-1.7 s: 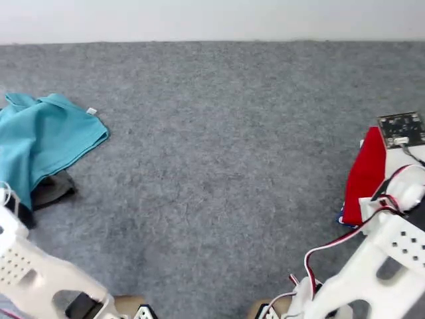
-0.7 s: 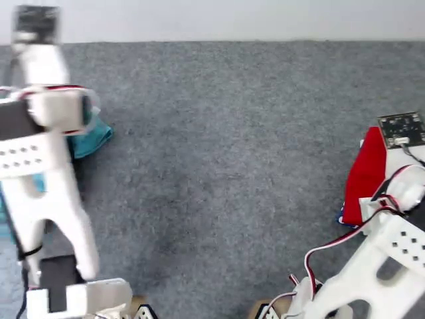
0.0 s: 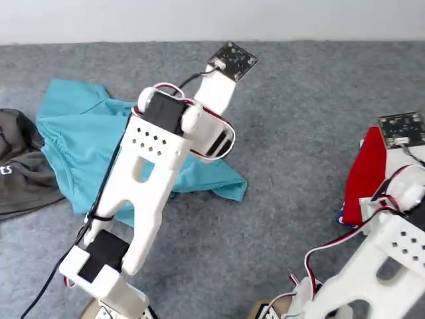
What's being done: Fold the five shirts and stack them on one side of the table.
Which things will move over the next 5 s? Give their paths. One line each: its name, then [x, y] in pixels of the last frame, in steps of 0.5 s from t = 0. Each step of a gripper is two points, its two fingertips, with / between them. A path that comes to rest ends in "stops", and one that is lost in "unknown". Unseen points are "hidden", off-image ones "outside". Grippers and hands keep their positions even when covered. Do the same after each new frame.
teal T-shirt: [126, 153] [126, 153] [126, 153] [126, 153] [126, 153] [126, 153] [126, 152] [124, 151] [118, 154] [112, 156] [110, 157]
left gripper: [198, 166]/[181, 153] [161, 201]/[139, 182] [132, 230]/[106, 208] [137, 234]/[112, 213] [143, 227]/[122, 211] [143, 227]/[127, 213] [131, 213]/[124, 207] [109, 193]/[104, 189] [64, 186]/[60, 183] [24, 183]/[20, 180] [12, 185]/[8, 183]
right gripper: [373, 223]/[382, 223] [373, 223]/[382, 223] [373, 223]/[382, 223] [373, 223]/[382, 223] [373, 223]/[382, 223] [373, 223]/[382, 223] [373, 223]/[382, 223] [363, 221]/[372, 221] [313, 213]/[322, 210] [258, 210]/[266, 205] [196, 216]/[205, 205]

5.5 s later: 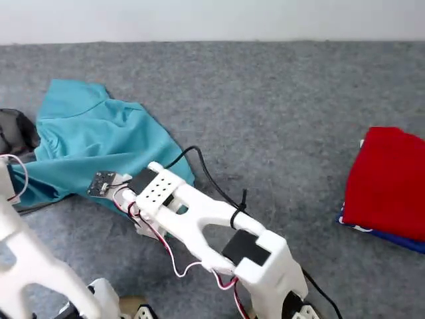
teal T-shirt: [110, 157] [110, 157] [110, 157] [110, 156] [110, 156] [118, 152] [138, 144] [158, 136] [173, 143] [185, 159] [189, 159]
left gripper: [13, 185]/[9, 183] [14, 186]/[11, 183] [16, 186]/[12, 183] [19, 186]/[15, 183] [23, 186]/[19, 183] [25, 185]/[21, 183] outside outside outside [92, 48]/[88, 45] [93, 41]/[88, 39]
right gripper: [161, 237]/[170, 218] [163, 241]/[172, 220] [166, 245]/[174, 222] [170, 240]/[176, 223] [174, 233]/[178, 223] [206, 209]/[211, 201] [279, 159]/[288, 148] [353, 110]/[365, 94] [363, 93]/[375, 80] [332, 98]/[341, 91] [311, 87]/[317, 83]

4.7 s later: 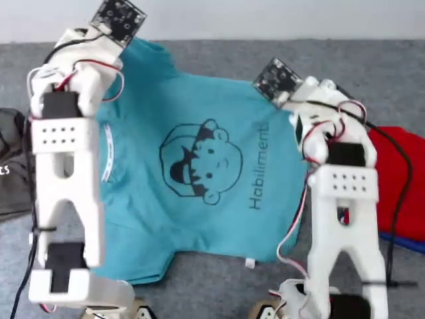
teal T-shirt: [189, 166] [188, 154] [186, 155] [184, 176] [183, 193] stops
left gripper: [92, 48]/[88, 45] [93, 37]/[89, 34] [98, 64]/[93, 62] [106, 150]/[101, 147] [114, 225]/[109, 221] [118, 242]/[112, 239] [108, 245]/[103, 241] [112, 250]/[87, 236] [111, 204]/[86, 196] [121, 186]/[101, 182] [120, 185]/[104, 181]
right gripper: [320, 100]/[327, 95] [305, 79]/[311, 75] [296, 90]/[302, 87] [298, 150]/[304, 146] [300, 199]/[305, 195] [300, 206]/[305, 202] [300, 207]/[305, 203] [299, 207]/[313, 199] [291, 182]/[309, 173] [281, 158]/[298, 149] [284, 149]/[299, 142]

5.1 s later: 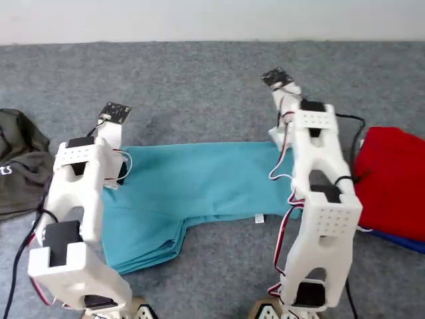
teal T-shirt: [183, 194] [183, 194] [183, 194] [183, 194] [183, 194] [183, 195] [185, 193] [190, 187] [193, 183] stops
left gripper: [120, 185]/[104, 181] [115, 178]/[96, 174] outside outside outside outside outside outside outside outside outside
right gripper: [286, 148]/[300, 141] [278, 135]/[295, 128] [226, 175]/[240, 163] [164, 228]/[173, 211] [126, 267]/[132, 247] [127, 272]/[131, 259] [128, 250]/[131, 244] [131, 213]/[134, 208] [139, 186]/[142, 181] [139, 181]/[145, 168] [158, 181]/[167, 166]

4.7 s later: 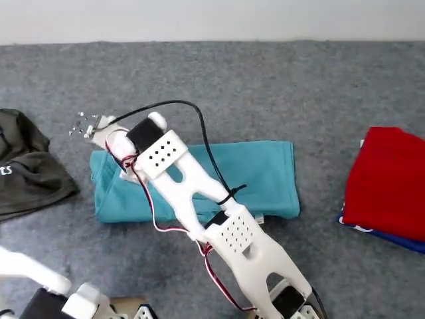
teal T-shirt: [194, 182] [194, 182] [194, 182] [194, 182] [194, 182] [194, 182] [194, 182] [194, 182] [212, 181] [218, 182] [195, 182]
left gripper: outside outside outside outside [33, 212]/[16, 219] [40, 205]/[25, 214] [40, 205]/[25, 214] [40, 205]/[25, 214] [40, 205]/[25, 214] [35, 194]/[22, 208] [31, 183]/[19, 201]
right gripper: [138, 181]/[146, 165] [171, 181]/[181, 166] [204, 181]/[216, 168] [240, 185]/[255, 174] [280, 204]/[299, 196] [286, 208]/[305, 199] [277, 185]/[299, 179] [268, 182]/[286, 177] [288, 175]/[297, 173] [279, 165]/[285, 163] [220, 171]/[226, 167]

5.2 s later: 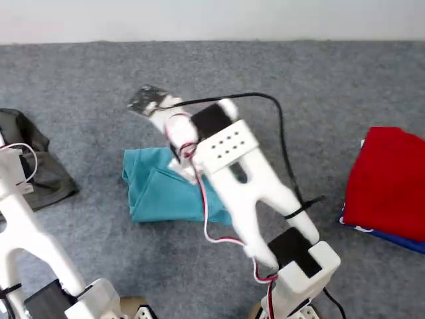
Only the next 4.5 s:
left gripper: [31, 181]/[19, 198] [20, 186]/[9, 202] [20, 186]/[9, 202] [18, 189]/[8, 205] [8, 203]/[1, 218] outside outside outside outside outside
right gripper: [191, 177]/[196, 172] [156, 181]/[161, 176] [152, 179]/[157, 172] [170, 181]/[179, 170] [137, 208]/[145, 192] [166, 171]/[176, 158] [217, 151]/[232, 142] [212, 166]/[229, 156] [206, 182]/[225, 170] [196, 197]/[218, 182]

